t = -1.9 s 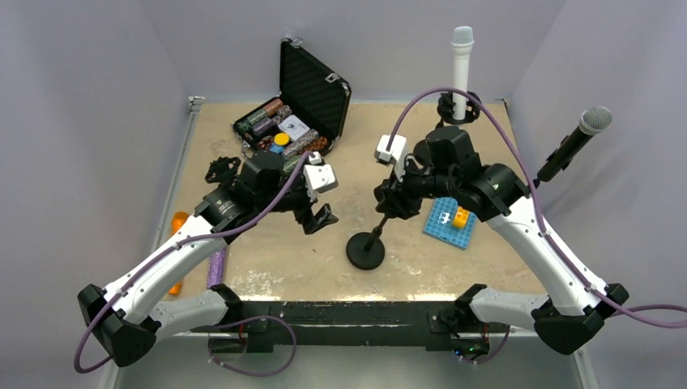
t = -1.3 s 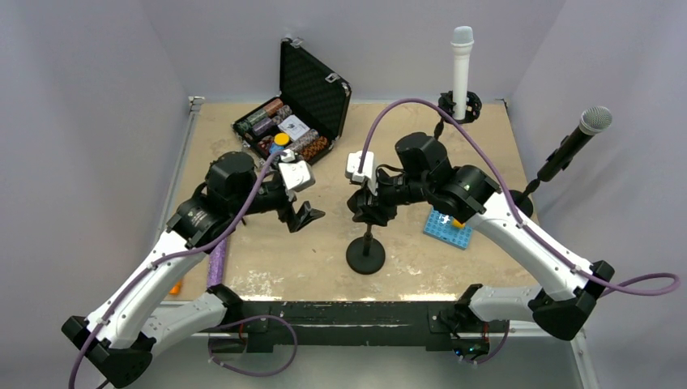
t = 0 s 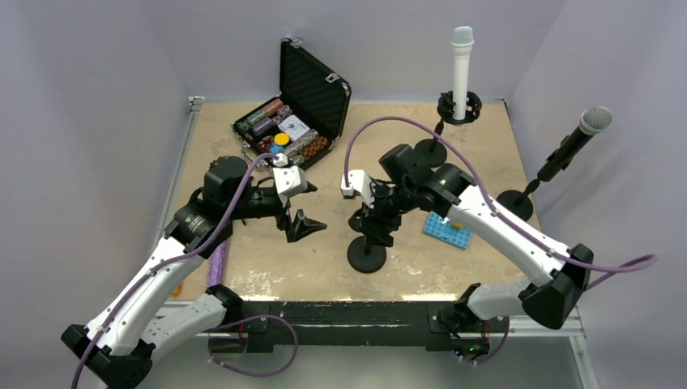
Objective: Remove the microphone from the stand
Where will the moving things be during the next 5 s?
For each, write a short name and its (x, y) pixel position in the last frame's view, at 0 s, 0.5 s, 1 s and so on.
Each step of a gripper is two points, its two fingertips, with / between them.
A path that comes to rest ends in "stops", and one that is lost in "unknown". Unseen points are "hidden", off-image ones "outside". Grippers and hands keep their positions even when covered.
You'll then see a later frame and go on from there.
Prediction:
black round-base stand with clip: (368, 241) (368, 241) (368, 241) (348, 218) (316, 188) (303, 176) stops
white microphone: (460, 72) (460, 72) (460, 72) (460, 72) (460, 72) (460, 72) (460, 72) (460, 72) (460, 72) (462, 70) (477, 52)
robot's left gripper: (318, 190)/(327, 224) (357, 201)/(360, 232) (365, 210)/(365, 228) (351, 197)/(354, 213) (300, 160)/(311, 173) (278, 157)/(291, 167) (276, 147)/(298, 161) (273, 119)/(297, 142) (279, 145)/(297, 174) (287, 145)/(301, 175) (314, 106)/(328, 136)
robot's right gripper: (367, 243)/(370, 212) (407, 221)/(418, 185) (425, 214)/(445, 184) (423, 216)/(442, 187) (419, 212)/(436, 184) (417, 201)/(434, 174) (414, 170)/(435, 144) (430, 80)/(467, 61) (442, 68)/(479, 56) (453, 74)/(464, 70) (460, 46)/(476, 40)

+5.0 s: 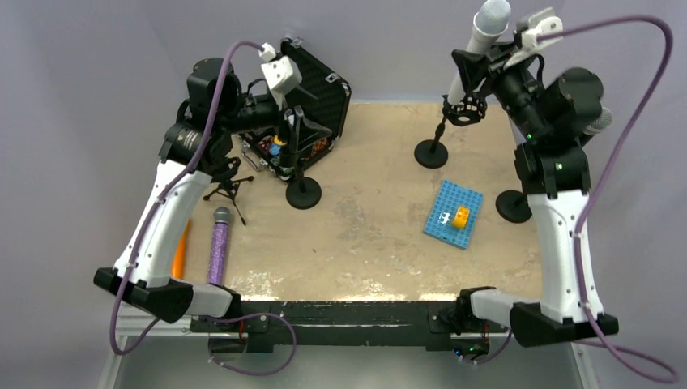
white microphone: (478, 50) (410, 98) (391, 109) (372, 103) (317, 98) (200, 95) (188, 163) (193, 211) (193, 228) (194, 235) (194, 239)
robot's left gripper: (319, 101)/(332, 131) (374, 117)/(378, 147) (389, 120)/(392, 146) (391, 132)/(392, 144) (326, 99)/(334, 113) (149, 84)/(168, 92) (165, 200)/(180, 203) (182, 227)/(195, 229) (184, 243)/(197, 245) (176, 250)/(189, 253) (176, 252)/(195, 256)
robot's right gripper: (454, 50)/(469, 42) (388, 109)/(389, 99) (372, 124)/(370, 111) (368, 123)/(365, 93) (385, 144)/(395, 104) (382, 156)/(399, 129) (381, 169)/(394, 144) (380, 179)/(392, 155) (377, 177)/(388, 156) stops

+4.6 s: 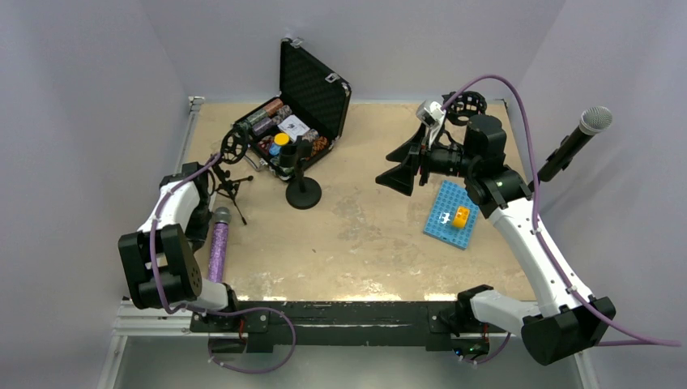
black round-base stand with shock mount: (448, 129) (448, 129) (448, 129) (448, 129) (448, 129) (448, 129) (448, 129) (436, 143) (414, 167) (392, 192) (392, 197)
robot's left gripper: (177, 251)/(190, 254) (174, 252)/(198, 258) (174, 253)/(198, 259) (171, 241)/(196, 245) (115, 162)/(153, 167) (188, 145)/(220, 161) (201, 127)/(231, 145) (205, 125)/(234, 143) (247, 121)/(267, 142) (336, 154)/(342, 178) (371, 186)/(377, 208)
robot's right gripper: (376, 178)/(386, 157) (376, 178)/(386, 157) (376, 178)/(386, 157) (377, 171)/(387, 151) (392, 132)/(411, 110) (438, 81)/(466, 74) (442, 100)/(467, 92) (446, 113)/(458, 110) (430, 132)/(433, 130) (411, 186)/(413, 182) (413, 198)/(414, 194)

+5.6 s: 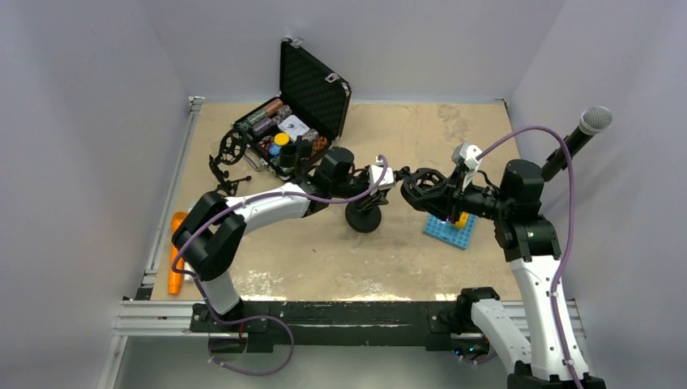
black round-base stand with shock mount: (394, 198) (388, 187) (381, 191) (380, 197) (378, 201) (380, 208) (383, 216) (386, 217) (386, 218) (385, 212) (387, 207)
robot's left gripper: (387, 195)/(388, 201) (379, 179)/(383, 186) (372, 184)/(375, 192) (373, 189)/(375, 196) (374, 192)/(376, 199) (367, 183)/(372, 204) (370, 194)/(368, 212) (378, 207)/(376, 220) (375, 192)/(371, 212) (380, 204)/(379, 207) (366, 189)/(374, 205)
robot's right gripper: (414, 200)/(416, 196) (417, 170)/(420, 170) (413, 177)/(427, 171) (418, 179)/(430, 159) (411, 198)/(414, 180) (407, 194)/(409, 190) (414, 211)/(414, 203) (417, 217)/(416, 209) (416, 218)/(415, 210) (412, 214)/(412, 205) (407, 188)/(411, 185)

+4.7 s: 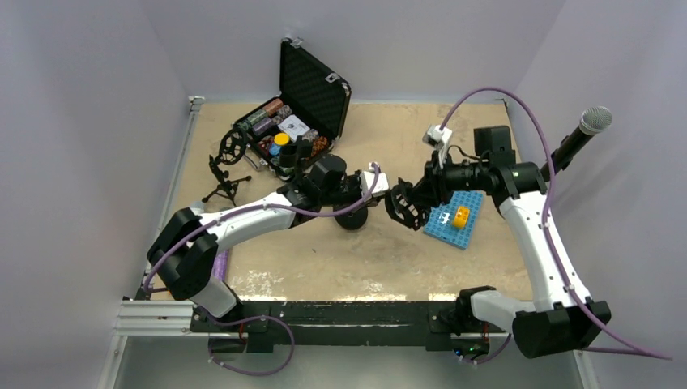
black round-base stand with shock mount: (381, 207) (391, 206) (387, 222) (386, 218) (390, 201) (391, 199) (388, 206) (381, 204) (371, 201) (355, 185) (343, 166)
robot's left gripper: (375, 197)/(376, 201) (361, 194)/(366, 212) (383, 200)/(380, 218) (379, 215)/(379, 217) (375, 182)/(383, 196) (345, 185)/(353, 205) (328, 164)/(337, 187) (288, 164)/(299, 190) (266, 141)/(281, 163) (252, 129)/(269, 149) (253, 130)/(270, 150)
robot's right gripper: (407, 197)/(410, 192) (413, 198)/(415, 191) (415, 227)/(414, 218) (412, 223)/(412, 214) (406, 181)/(411, 177) (413, 188)/(415, 181) (397, 191)/(400, 185) (391, 200)/(393, 194) (384, 199)/(387, 194) (354, 172)/(356, 166) (343, 156)/(348, 146)

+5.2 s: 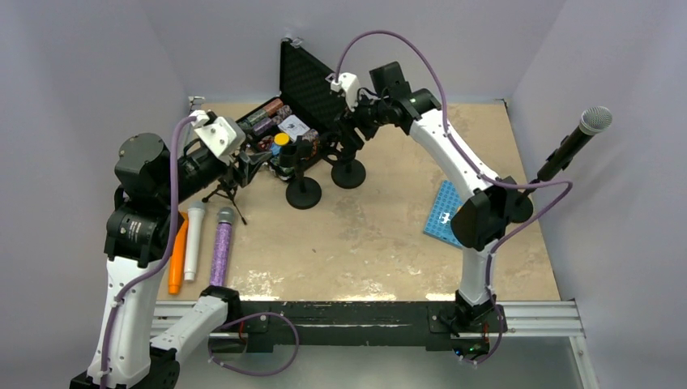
black microphone with silver head: (574, 143) (574, 143) (574, 143) (574, 143) (571, 139) (561, 130) (525, 114) (473, 132) (422, 151) (384, 164) (384, 164)
tall black round-base stand with clip: (530, 188) (530, 188) (530, 188) (530, 188) (530, 186) (529, 180) (519, 166) (494, 176) (470, 185) (452, 193) (451, 196)
robot's left gripper: (253, 129)/(272, 150) (267, 134)/(284, 157) (280, 130)/(295, 151) (279, 127)/(294, 148) (276, 130)/(291, 152) (272, 139)/(288, 162) (269, 137)/(285, 159) (266, 136)/(282, 158) (266, 137)/(282, 159) (267, 141)/(282, 162) (259, 147)/(275, 169)
robot's right gripper: (342, 144)/(353, 126) (377, 125)/(396, 101) (531, 98)/(578, 93) (591, 101)/(641, 108) (589, 105)/(619, 111) (568, 86)/(594, 87) (513, 68)/(533, 61) (501, 60)/(502, 59) (482, 87)/(486, 85) (446, 137)/(459, 117) (411, 173)/(417, 156)

